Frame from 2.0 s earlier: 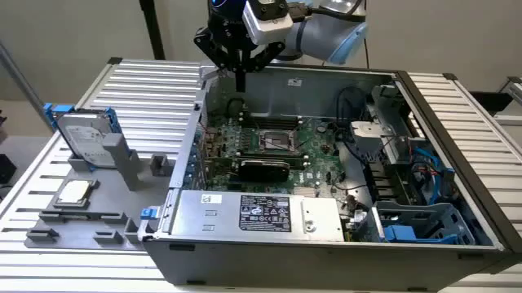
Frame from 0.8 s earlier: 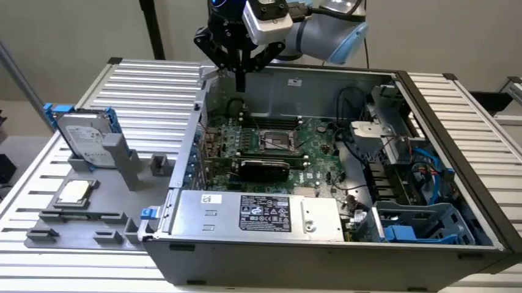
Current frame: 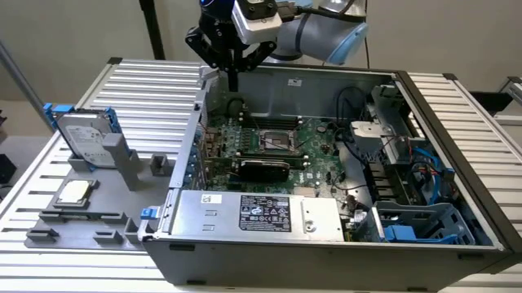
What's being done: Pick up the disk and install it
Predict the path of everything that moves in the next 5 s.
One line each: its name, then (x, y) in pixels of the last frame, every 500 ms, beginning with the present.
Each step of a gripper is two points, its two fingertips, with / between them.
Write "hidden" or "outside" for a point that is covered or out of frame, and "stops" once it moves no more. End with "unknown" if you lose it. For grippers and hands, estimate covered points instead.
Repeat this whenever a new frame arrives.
gripper: (233, 89)/(233, 89) (219, 89)/(219, 89) (205, 88)/(205, 88) (190, 88)/(190, 88) (176, 87)/(176, 87) (161, 87)/(161, 87) (147, 87)/(147, 87) (133, 87)/(133, 87) (120, 87)/(120, 87) (106, 88)/(106, 88) (92, 88)/(92, 88)

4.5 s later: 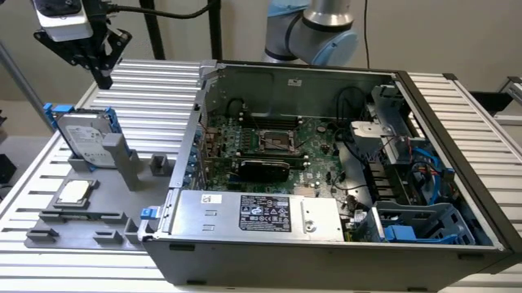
gripper: (106, 88)/(106, 88) (92, 88)/(92, 88) (79, 89)/(79, 89) (65, 90)/(65, 90) (53, 91)/(53, 91) (47, 92)/(47, 92) (47, 92)/(47, 92) (47, 91)/(47, 91) (47, 92)/(47, 92) (56, 92)/(56, 92) (58, 92)/(58, 92)

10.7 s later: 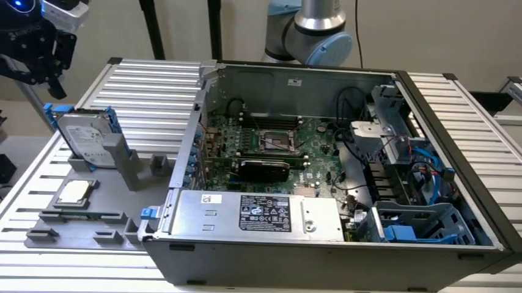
gripper: (59, 98)/(59, 98) (59, 98)/(59, 98) (59, 98)/(59, 98) (60, 99)/(60, 99) (60, 100)/(60, 100) (60, 100)/(60, 100) (59, 99)/(59, 99) (54, 98)/(54, 98) (63, 77)/(36, 108) stops

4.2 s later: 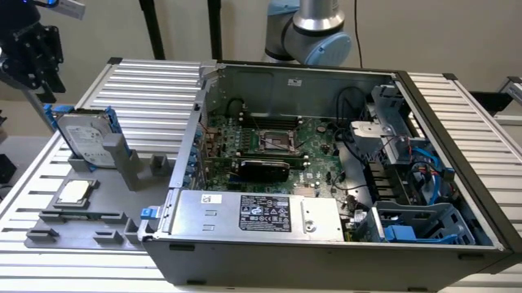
gripper: (63, 78)/(36, 108) (64, 78)/(37, 108) (66, 82)/(40, 112) (69, 86)/(44, 117) (72, 91)/(48, 121) (74, 95)/(51, 125) (77, 99)/(53, 129) (79, 102)/(56, 133) (81, 106)/(59, 136) (75, 127)/(75, 127) (75, 127)/(75, 127)

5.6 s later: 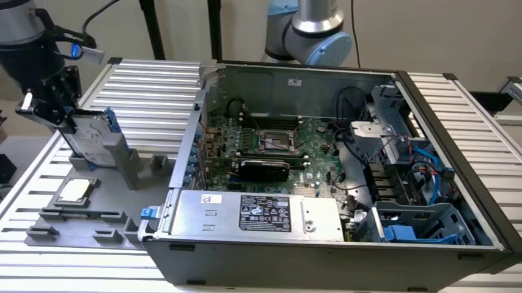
hard disk in blue caddy: (90, 137) (89, 138) (89, 139) (89, 139) (87, 135) (85, 131) (83, 125) (79, 115) (75, 105) (74, 96) (82, 85)
gripper: (74, 129)/(74, 129) (73, 130)/(73, 130) (73, 130)/(73, 130) (73, 130)/(73, 130) (72, 130)/(72, 130) (69, 124)/(69, 124) (63, 115)/(63, 115) (57, 105)/(57, 105) (52, 94)/(52, 94) (51, 82)/(51, 82) (55, 70)/(55, 70)

